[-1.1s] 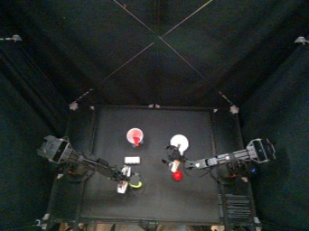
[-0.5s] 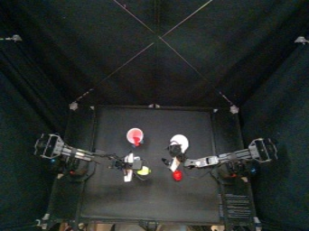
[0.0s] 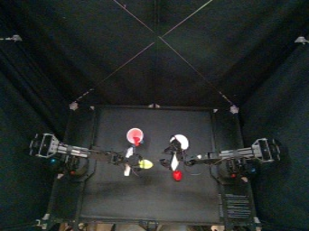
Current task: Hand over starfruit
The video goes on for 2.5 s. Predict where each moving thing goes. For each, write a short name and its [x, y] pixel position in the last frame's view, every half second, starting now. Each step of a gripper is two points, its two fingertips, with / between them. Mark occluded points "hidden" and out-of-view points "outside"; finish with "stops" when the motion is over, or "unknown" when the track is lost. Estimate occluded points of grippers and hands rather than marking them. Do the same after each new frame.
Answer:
robot's right gripper: [158, 160]/[162, 151] [154, 167]/[155, 155] [151, 168]/[151, 156] stops

